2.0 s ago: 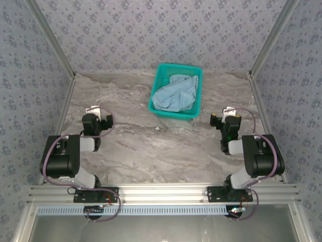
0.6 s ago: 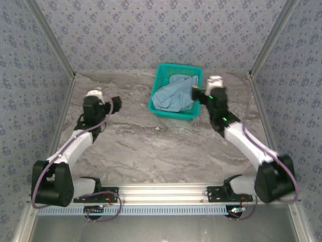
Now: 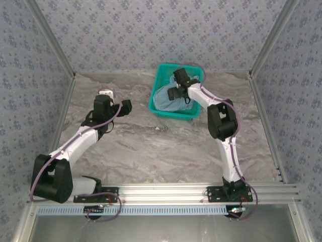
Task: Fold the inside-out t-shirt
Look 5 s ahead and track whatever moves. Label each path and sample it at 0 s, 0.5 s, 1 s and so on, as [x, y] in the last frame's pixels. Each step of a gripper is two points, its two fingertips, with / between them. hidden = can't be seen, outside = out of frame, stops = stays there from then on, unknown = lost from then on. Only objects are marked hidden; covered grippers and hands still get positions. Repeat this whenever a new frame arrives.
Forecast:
light blue t-shirt: [175, 94] [173, 92] [133, 75] [129, 121] stops
teal plastic basket: [176, 91] [173, 91] [173, 91] [173, 91] [173, 91] [193, 88] [222, 85] [227, 85] [235, 84] [239, 84] [239, 84]
robot's left gripper: [112, 105]/[128, 102] [106, 107]/[123, 104] [81, 116]/[97, 107] [68, 121]/[83, 108] [110, 115]/[127, 112] [108, 113]/[125, 110] [109, 114]/[126, 110] [110, 115]/[127, 111] [110, 117]/[127, 114] [120, 120]/[131, 119] [124, 121]/[131, 120]
robot's right gripper: [173, 95]/[188, 92] [175, 90]/[176, 90] [143, 70]/[144, 69] [128, 111]/[139, 104] [191, 89]/[207, 89] [208, 95]/[214, 96] [237, 87]/[250, 88] [189, 85]/[204, 83] [212, 93]/[226, 92] [147, 103]/[156, 99] [142, 104]/[148, 102]

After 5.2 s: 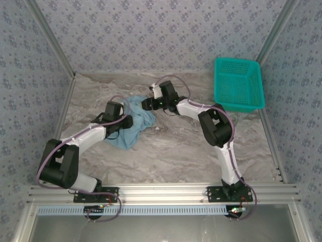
light blue t-shirt: [130, 121] [130, 121] [132, 113] [139, 104] [153, 106] [136, 105] [126, 100] [139, 101] [149, 110] stops
robot's left gripper: [125, 121]/[130, 120] [127, 121]/[129, 121] [127, 121]/[127, 121] [104, 89]/[104, 89] [85, 67]/[85, 67] [47, 48]/[47, 48] outside [119, 52]/[130, 51] [142, 87]/[152, 90] [113, 124]/[124, 123] [111, 135]/[117, 133]
robot's right gripper: [142, 105]/[148, 103] [140, 104]/[146, 103] [143, 105]/[143, 105] [192, 59]/[192, 59] [219, 56]/[219, 56] [242, 50]/[242, 50] [211, 72]/[212, 72] [203, 92]/[210, 92] [187, 122]/[196, 121] [186, 116]/[198, 115] [192, 118]/[203, 118]

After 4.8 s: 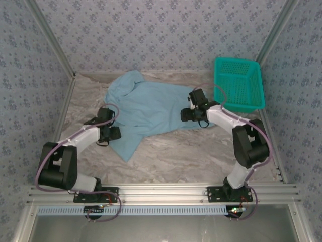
light blue t-shirt: [149, 110] [149, 109] [149, 104] [148, 105] [144, 106] [144, 112] [147, 117] [148, 117] [154, 112] [165, 110] [175, 127]
robot's left gripper: [106, 137]/[116, 135] [116, 130]/[116, 130] [107, 107]/[107, 107] [105, 100]/[105, 100] [102, 92]/[102, 92] [109, 69]/[109, 69] [99, 96]/[110, 91] [142, 133]/[151, 131] [158, 129]/[159, 129] [139, 80]/[139, 80] [126, 103]/[126, 103]
robot's right gripper: [185, 116]/[197, 116] [194, 121]/[206, 121] [179, 131]/[188, 127] [178, 134]/[187, 128] [185, 130]/[185, 129] [181, 120]/[181, 120] [154, 124]/[160, 123] [186, 141]/[196, 142] [186, 140]/[186, 140] [205, 84]/[205, 84] [186, 105]/[194, 103]

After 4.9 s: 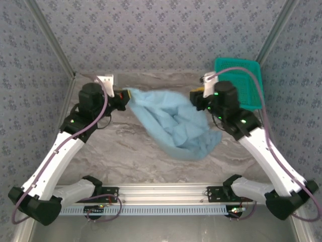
light blue t-shirt: [177, 125] [167, 138] [166, 137] [159, 135] [140, 130] [140, 132] [140, 134] [143, 133] [154, 129] [156, 77] [156, 66]
robot's left gripper: [128, 91]/[128, 91] [124, 118]/[124, 118] [125, 118]/[125, 118] [115, 108]/[115, 108] [111, 100]/[111, 100] [115, 107]/[115, 107] [114, 107]/[114, 107] [113, 107]/[113, 107] [112, 105]/[112, 105] [105, 55]/[105, 55] [81, 37]/[81, 37]
robot's right gripper: [191, 92]/[197, 90] [183, 139]/[193, 138] [179, 136]/[182, 136] [192, 109]/[193, 109] [182, 129]/[188, 128] [151, 137]/[158, 135] [146, 137]/[152, 136] [149, 133]/[150, 133] [203, 101]/[203, 101] [213, 43]/[214, 43] [237, 21]/[237, 21]

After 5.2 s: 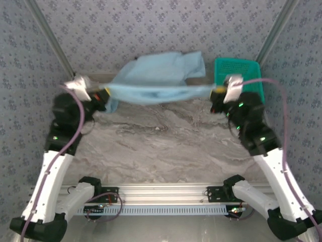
light blue t-shirt: [157, 80] [161, 119] [164, 125] [164, 125] [164, 125] [164, 125] [164, 125] [163, 123] stops
robot's left gripper: [108, 88]/[108, 88] [129, 156]/[135, 154] [126, 121]/[138, 119] [159, 142]/[168, 151] [175, 162]/[176, 169] [177, 160]/[177, 160] [180, 162]/[180, 163] [178, 147]/[178, 147] [173, 143]/[173, 143] [172, 142]/[172, 142] [170, 144]/[172, 147]
robot's right gripper: [213, 88]/[213, 88] [206, 144]/[216, 146] [182, 123]/[195, 123] [191, 134]/[204, 134] [196, 131]/[209, 133] [196, 133]/[209, 135] [197, 133]/[210, 135] [196, 137]/[208, 138] [183, 145]/[196, 141] [180, 143]/[184, 141] [181, 141]/[181, 141]

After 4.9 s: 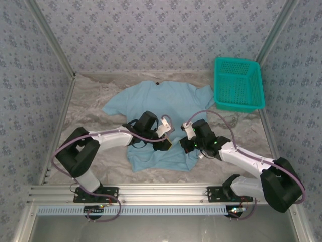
light blue t-shirt: [162, 123] [162, 123] [162, 121] [162, 121] [162, 119] [162, 116] [162, 114] [163, 111] [163, 105] [163, 104] [162, 107]
robot's left gripper: [170, 143]/[172, 146] [171, 141]/[171, 141] [169, 129]/[169, 129] [169, 126]/[169, 126] [177, 122]/[177, 122] [188, 126]/[188, 126] [196, 128]/[196, 128] [200, 129]/[200, 129] [201, 131]/[201, 131] [202, 131]/[202, 131] [192, 124]/[192, 124]
robot's right gripper: [180, 141]/[181, 141] [183, 140]/[190, 137] [170, 155]/[172, 153] [163, 150]/[165, 148] [163, 133]/[165, 132] [163, 122]/[166, 121] [159, 110]/[165, 109] [160, 106]/[169, 106] [155, 104]/[166, 103] [152, 101]/[163, 101] [159, 106]/[159, 106]

